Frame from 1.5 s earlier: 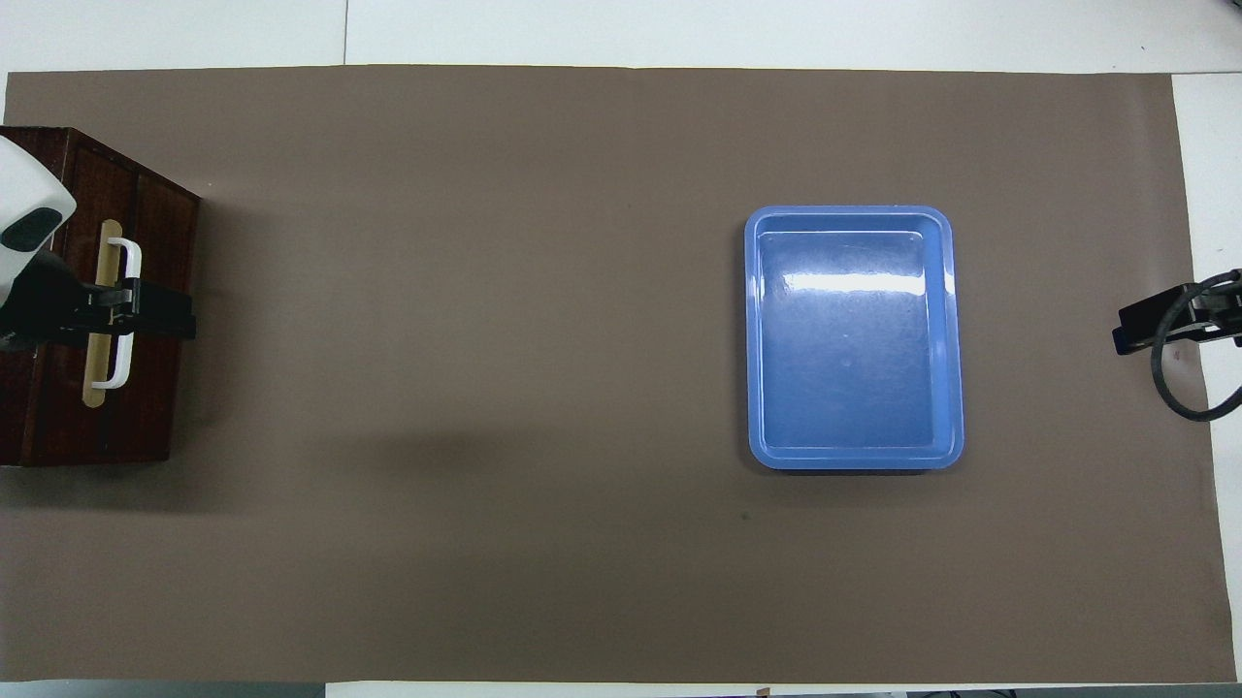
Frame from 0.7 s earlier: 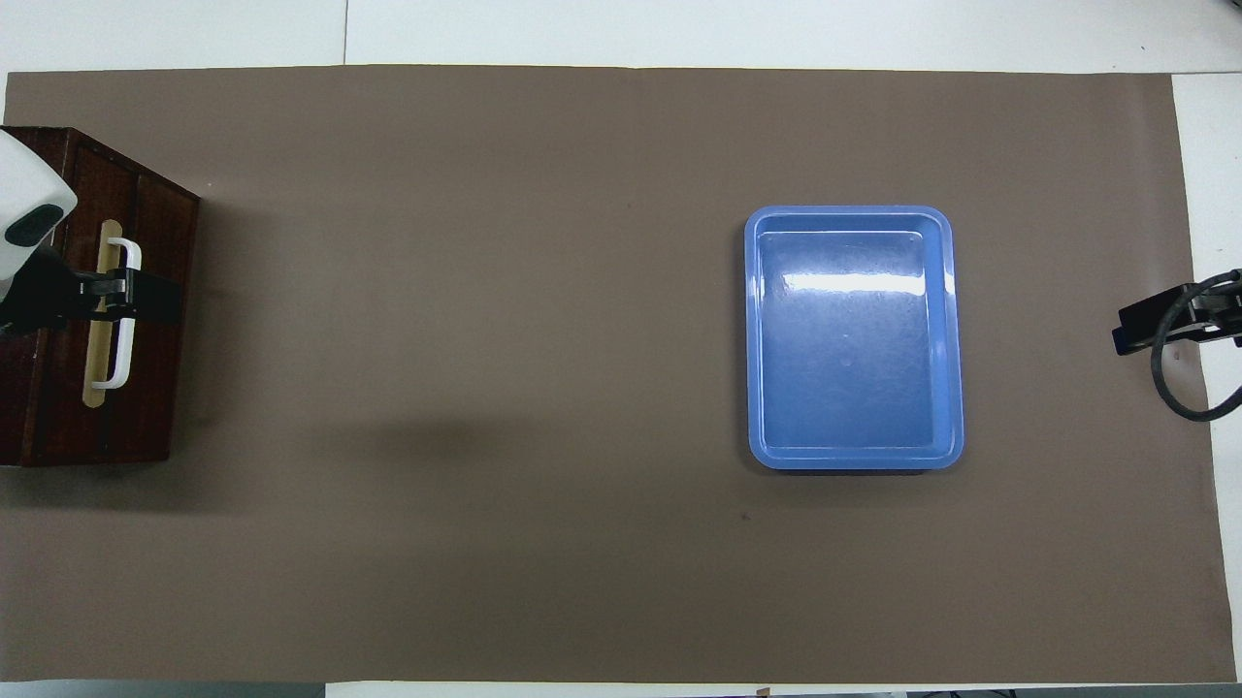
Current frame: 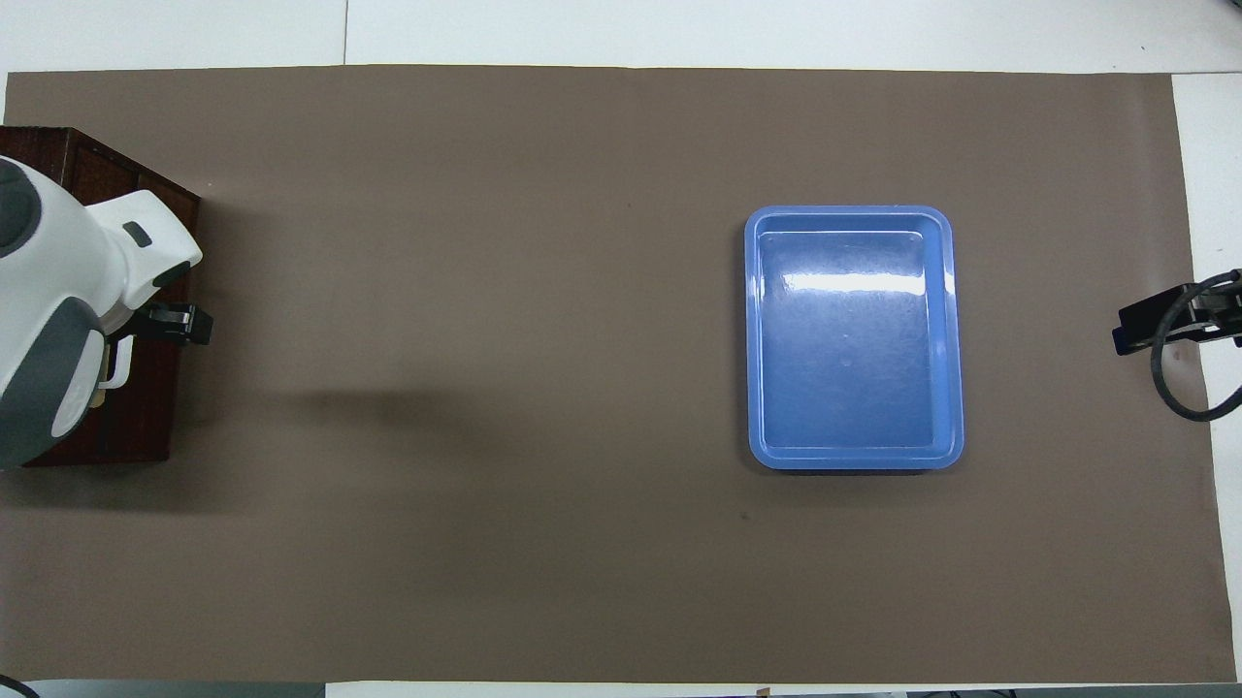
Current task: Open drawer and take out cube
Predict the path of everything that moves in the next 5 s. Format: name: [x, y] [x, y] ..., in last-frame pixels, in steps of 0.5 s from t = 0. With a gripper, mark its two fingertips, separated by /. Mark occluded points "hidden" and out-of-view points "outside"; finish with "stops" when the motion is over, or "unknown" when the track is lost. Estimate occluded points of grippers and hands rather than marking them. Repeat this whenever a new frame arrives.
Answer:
wooden drawer with white handle: [27, 302] [27, 302] [27, 302] [27, 302] [27, 302] [31, 302] [73, 302] [105, 303] [126, 304] [135, 304] [141, 304]
yellow cube: hidden hidden hidden hidden hidden hidden [109, 302] [131, 303] [151, 305] [157, 306] hidden
left gripper: [210, 326]/[163, 326] [219, 320]/[155, 319] [229, 314]/[147, 312] [219, 309]/[132, 307] [233, 316]/[136, 312] [242, 314]/[142, 312] [285, 316]/[185, 312] [317, 319]/[220, 315] [338, 323]/[241, 316] [345, 323]/[249, 315] [344, 311]/[252, 305]

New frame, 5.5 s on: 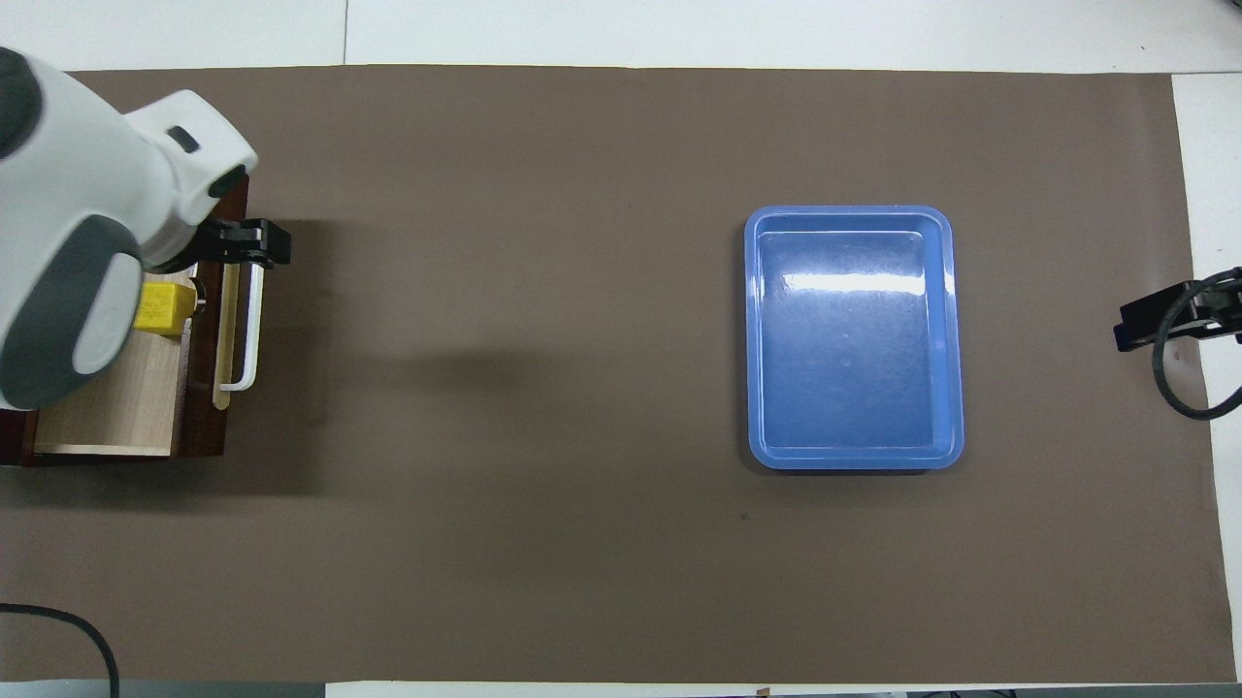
yellow cube: [161, 308] [161, 308] [161, 308] [161, 308] [161, 308] [161, 308] [161, 308] [162, 306] [170, 282] [206, 236] [334, 230]
left gripper: [287, 242]/[225, 252] [183, 226]/[102, 285] [158, 223]/[113, 310] [123, 231]/[95, 326] [123, 246]/[108, 337] [146, 260]/[139, 347] [159, 270]/[153, 347] [168, 279]/[164, 334] [175, 254]/[171, 310] [203, 203]/[200, 265] [328, 198]/[334, 261]
right gripper: [1116, 330]/[1118, 347] [1116, 330]/[1118, 347] [1113, 331]/[1116, 349] [1112, 332]/[1116, 349] [1112, 332]/[1116, 349] [1111, 333]/[1115, 350] [1090, 342]/[1106, 358] [1027, 355]/[1080, 381] [900, 345]/[973, 416] [702, 303]/[740, 393] [602, 306]/[619, 398]

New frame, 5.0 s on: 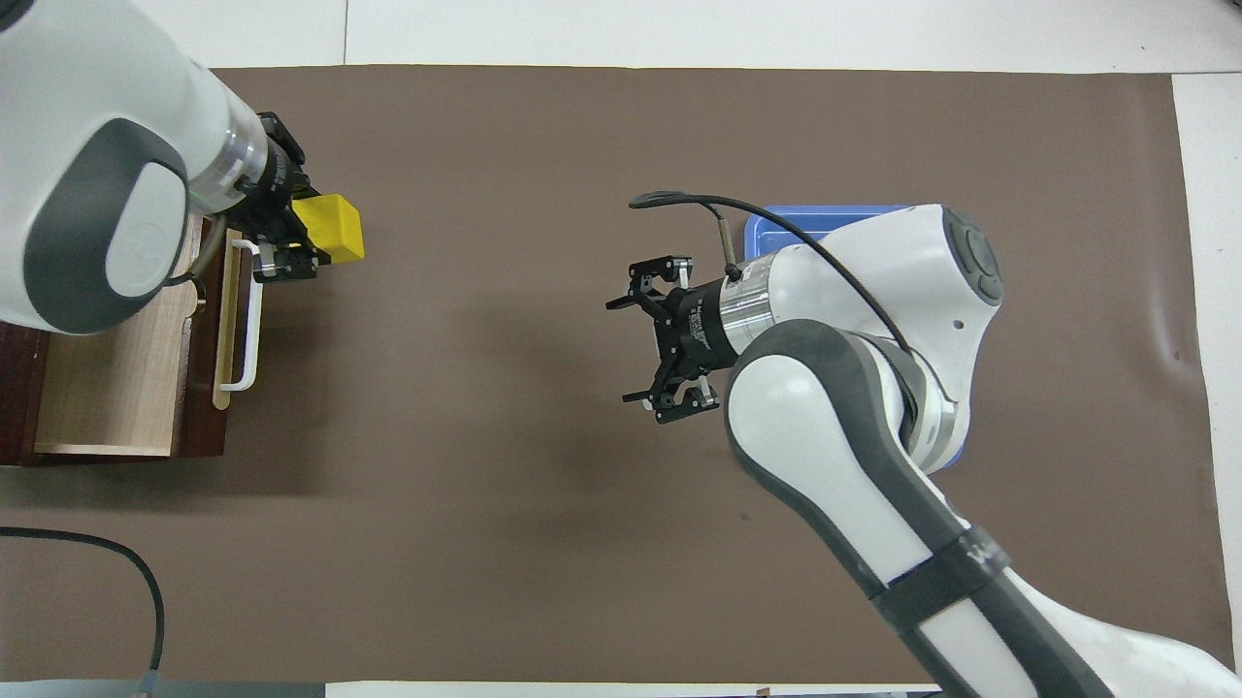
yellow cube: [328, 229] [416, 251] [435, 259] [457, 268] [463, 272] [469, 275] [479, 280] [477, 275] [472, 272] [466, 270] [599, 205]
left gripper: [322, 196]/[328, 260] [405, 222]/[417, 282] [425, 230]/[436, 289] [448, 239]/[458, 297] [455, 243]/[465, 301] [461, 246]/[470, 304] [469, 251]/[477, 309] [467, 248]/[475, 306] [459, 240]/[468, 310] [445, 227]/[452, 322] [359, 242]/[357, 329]
right gripper: [605, 306]/[623, 399] [556, 287]/[562, 376] [520, 260]/[523, 348] [478, 254]/[480, 346] [473, 247]/[474, 340] [473, 245]/[473, 333] [479, 246]/[479, 316] [477, 246]/[477, 310] [475, 241]/[472, 307] [473, 233]/[466, 304] [610, 170]/[591, 244]

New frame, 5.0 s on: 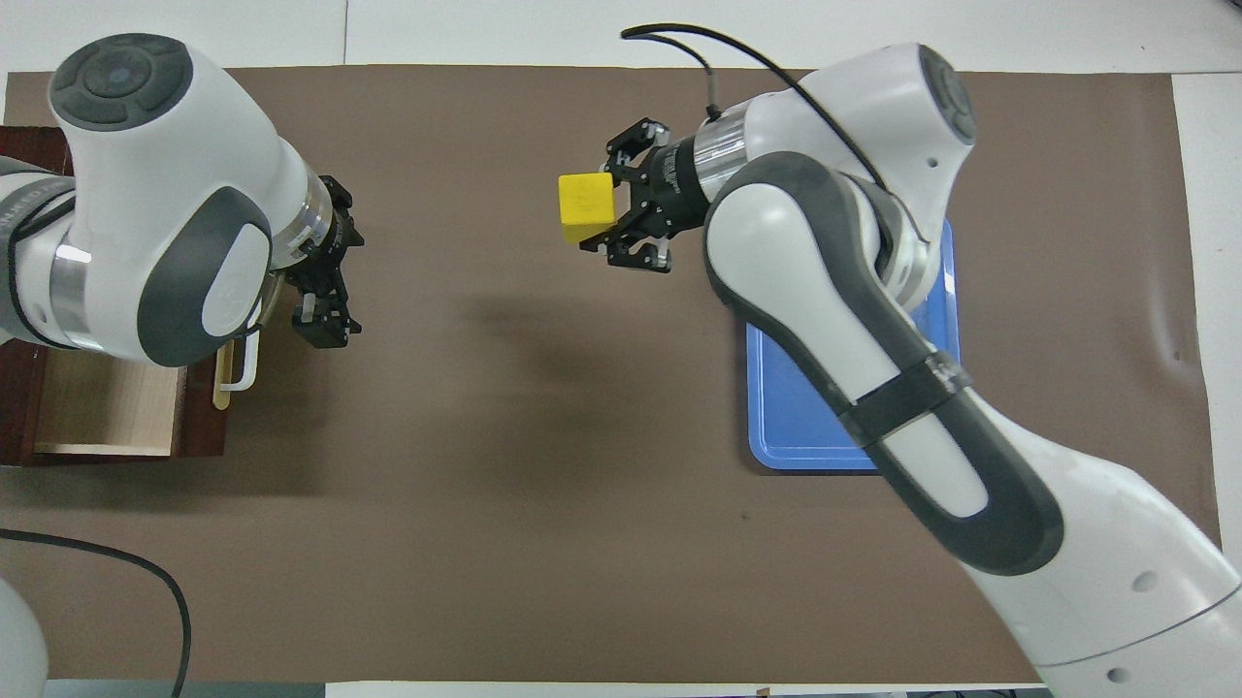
wooden drawer with white handle: [142, 304] [142, 304] [128, 308] [78, 306] [32, 303] stops
yellow cube: [588, 205] [771, 198] [871, 330] [896, 371] [895, 381] stops
left gripper: [363, 242]/[361, 330] [297, 241]/[290, 328] [229, 251]/[210, 336] [172, 250]/[148, 337] [106, 250]/[92, 337] [95, 243]/[72, 330] [132, 232]/[91, 321] [155, 237]/[94, 310] [151, 263]/[119, 278] [180, 287]/[170, 302] [193, 304]/[191, 320]
right gripper: [600, 171]/[580, 244] [781, 163]/[758, 235] [860, 305]/[866, 358] [882, 348]/[892, 398] [879, 359]/[889, 408] [881, 362]/[891, 411] [883, 361]/[893, 409] [883, 360]/[893, 409] [881, 354]/[891, 413] [881, 330]/[900, 407] [928, 284]/[963, 369]

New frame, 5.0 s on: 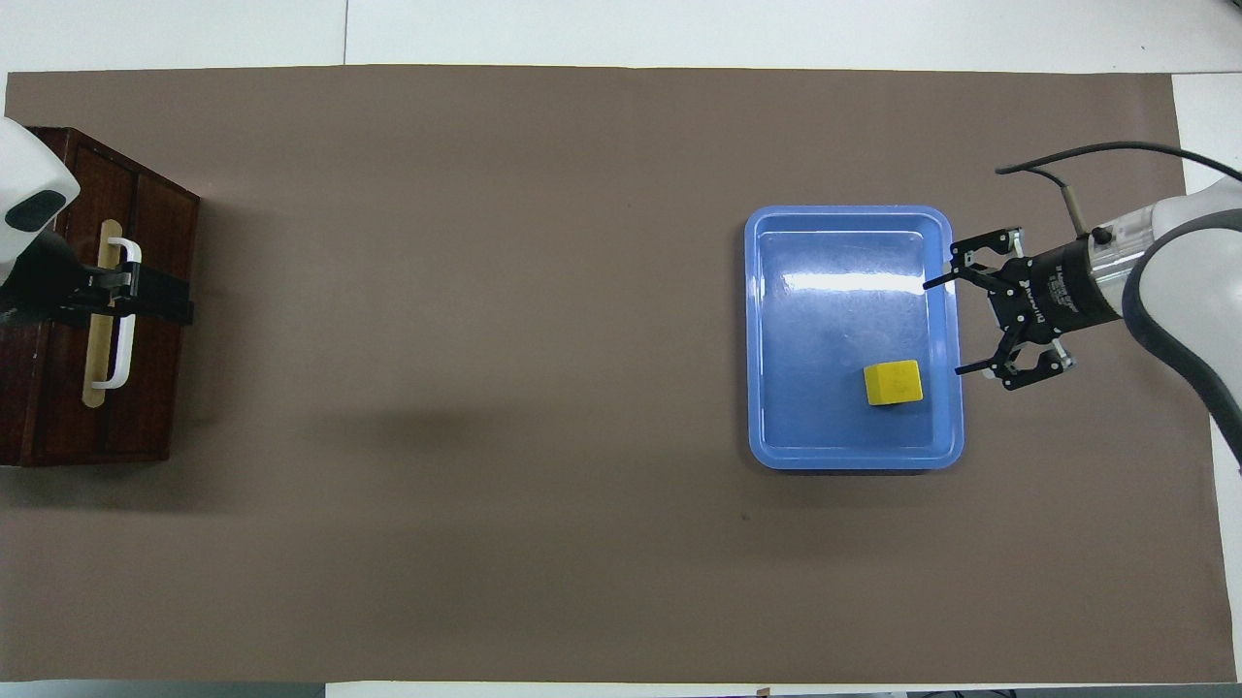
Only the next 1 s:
right gripper: [924, 285]/[957, 370] [997, 274]/[1066, 348] [1075, 299]/[1095, 329]

